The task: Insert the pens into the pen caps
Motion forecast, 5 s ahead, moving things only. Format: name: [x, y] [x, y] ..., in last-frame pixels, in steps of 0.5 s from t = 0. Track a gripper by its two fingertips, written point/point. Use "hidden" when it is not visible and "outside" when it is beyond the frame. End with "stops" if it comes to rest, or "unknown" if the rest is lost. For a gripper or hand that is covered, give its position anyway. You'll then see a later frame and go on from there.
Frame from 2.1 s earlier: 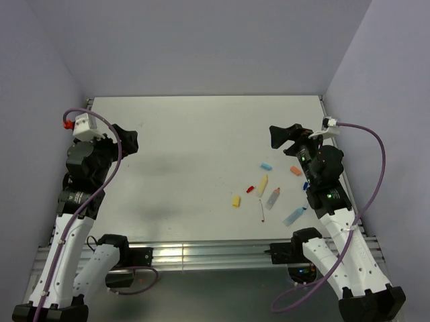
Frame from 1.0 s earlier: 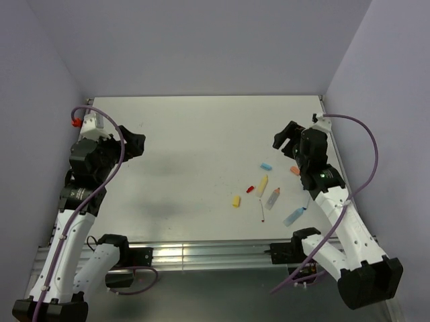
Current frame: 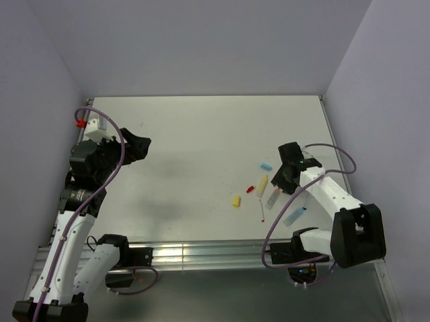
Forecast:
orange highlighter with translucent grey barrel: [273, 199] [273, 199] [272, 199] [271, 195] [257, 159] [223, 153] [209, 152] [203, 152] [200, 153] [190, 166] [187, 170]
robot's left gripper: [128, 144]/[149, 139] [129, 144]/[149, 139] [129, 145]/[150, 139] [135, 147]/[154, 142] [157, 148]/[169, 145] [192, 150]/[201, 151] [204, 151]/[212, 152] [208, 151]/[209, 151] [203, 154]/[205, 154] [193, 168]/[195, 168] [192, 172]/[193, 172]
robot's right gripper: [276, 185]/[283, 190] [274, 191]/[282, 196] [272, 191]/[279, 195] [273, 192]/[277, 195] [261, 148]/[266, 150] [222, 141]/[227, 143] [206, 140]/[211, 142] [202, 142]/[207, 143] [217, 134]/[231, 137] [288, 154]/[301, 162] [299, 166]/[309, 172]

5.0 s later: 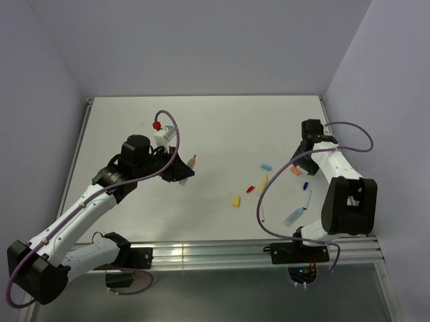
orange highlighter with translucent grey barrel: [187, 170] [186, 170] [186, 170] [186, 172] [186, 172] [187, 172] [188, 172] [189, 172] [189, 173] [194, 168] [206, 152]
orange pen cap: [296, 171] [296, 171] [296, 171] [293, 172] [293, 172] [293, 172] [293, 172] [292, 172] [291, 172] [279, 157] [250, 123]
robot's left gripper: [192, 172]/[193, 172] [190, 172]/[192, 172] [190, 172]/[192, 173] [190, 173]/[192, 174] [190, 173]/[192, 174] [192, 174]/[193, 174] [193, 174]/[194, 174] [193, 174]/[195, 175] [194, 175]/[195, 176] [196, 173]/[198, 173] [212, 149]/[214, 149]
robot's right gripper: [298, 166]/[309, 173] [302, 167]/[306, 170] [302, 168]/[304, 169] [301, 171]/[301, 172] [300, 170]/[302, 172] [294, 162]/[302, 166] [290, 170]/[298, 173] [289, 170]/[297, 173] [290, 170]/[295, 172] [283, 165]/[287, 167] [250, 107]/[254, 109]

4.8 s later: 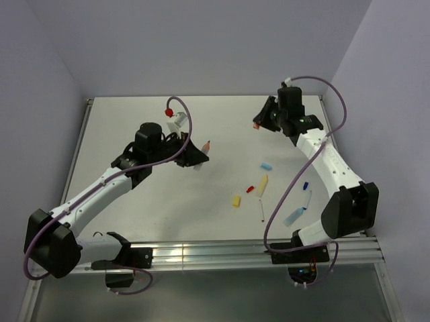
orange highlighter with translucent grey barrel: [202, 156] [214, 143] [214, 143] [216, 145] [216, 146] [216, 146] [213, 143] [208, 143] [203, 144] [201, 145] [201, 141]
orange pen cap: [257, 125] [235, 118] [230, 120] [226, 122] [223, 123] [220, 126] [217, 128] [210, 130] [204, 132] [202, 132] [203, 125]
robot's left gripper: [206, 158]/[208, 158] [218, 143]/[219, 144] [217, 143]/[218, 143] [219, 145]/[221, 146] [220, 147]/[222, 147] [219, 146]/[221, 146] [217, 143]/[219, 144] [213, 143]/[215, 144] [206, 143]/[208, 143] [204, 143]/[205, 144] [204, 139]/[205, 140]
robot's right gripper: [256, 120]/[260, 122] [233, 112]/[237, 113] [226, 115]/[230, 116] [223, 116]/[227, 118] [221, 118]/[225, 119] [217, 121]/[222, 122] [215, 123]/[219, 124] [210, 125]/[215, 126] [202, 126]/[207, 127] stops

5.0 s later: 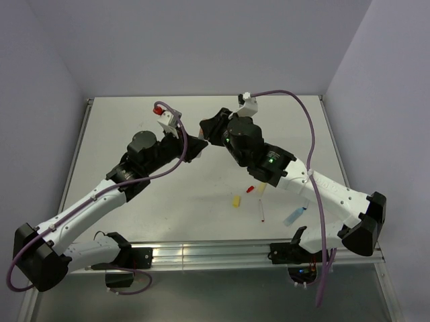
orange highlighter with translucent grey barrel: [201, 141] [201, 139] [202, 139] [202, 134] [206, 130] [200, 139] [205, 146] [207, 150] stops
orange pen cap: [204, 125] [204, 123] [204, 123] [203, 122] [206, 119] [198, 131] [200, 138] stops
robot's left gripper: [204, 139]/[206, 140] [204, 138]/[206, 139] [205, 139]/[207, 139] [200, 133]/[207, 135] [181, 133]/[195, 136] [158, 124]/[175, 127] [157, 132]/[174, 135] [156, 134]/[173, 137] [161, 138]/[178, 141] [167, 142]/[182, 145] [168, 143]/[183, 146]
robot's right gripper: [201, 125]/[206, 126] [202, 124]/[206, 125] [203, 122]/[208, 124] [202, 115]/[207, 116] [205, 112]/[210, 113] [197, 130]/[201, 130] [199, 136]/[204, 136] [197, 131]/[206, 132] [241, 130]/[250, 132] [262, 176]/[270, 179] [260, 176]/[268, 179]

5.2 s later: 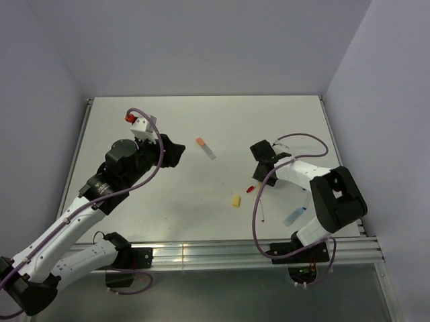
yellow highlighter: [261, 186] [260, 186] [261, 169] [217, 151] [200, 149] [193, 149] [192, 149] [191, 149] [187, 147] stops
robot's left gripper: [169, 143]/[184, 146] [171, 144]/[186, 148] [183, 148]/[197, 153] [193, 152]/[206, 159] [192, 151]/[204, 157] [196, 152]/[202, 155] [196, 152]/[199, 153] [197, 155]/[200, 156] [187, 150]/[190, 151] stops
robot's right gripper: [260, 178]/[267, 182] [261, 179]/[266, 181] [263, 161]/[267, 163] [215, 137]/[220, 139] [196, 138]/[202, 139] [191, 140]/[196, 141] [190, 138]/[196, 139] [205, 130]/[219, 134] [233, 186]/[241, 187] [230, 195]/[240, 197] [230, 198]/[240, 201]

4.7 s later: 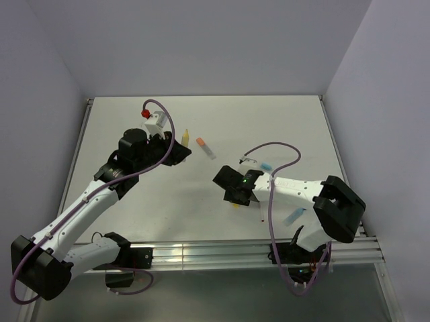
yellow highlighter: [185, 146] [185, 146] [186, 146] [193, 138] [220, 144] [222, 143] [221, 142] [216, 137] [209, 136] [207, 141] [204, 146]
yellow pen cap: [236, 201] [236, 201] [236, 199] hidden [235, 116] [228, 120] [223, 121] [218, 121] [211, 118] [209, 123] [208, 128]
robot's left gripper: [187, 150]/[190, 151] [187, 150]/[190, 151] [188, 151]/[191, 151] [196, 142]/[198, 143] [224, 150]/[227, 151] [225, 147]/[227, 148] [225, 147]/[227, 148] [220, 141]/[223, 142] [214, 138]/[216, 139] [211, 143]/[213, 144] [209, 148]/[210, 150]
robot's right gripper: [230, 197]/[240, 199] [230, 200]/[240, 202] [233, 199]/[237, 200] [231, 115]/[236, 117] [233, 113]/[238, 114] [226, 117]/[231, 118] [221, 120]/[225, 121] [216, 120]/[220, 120] [207, 119]/[212, 119] [204, 125]/[209, 125] [202, 132]/[208, 132]

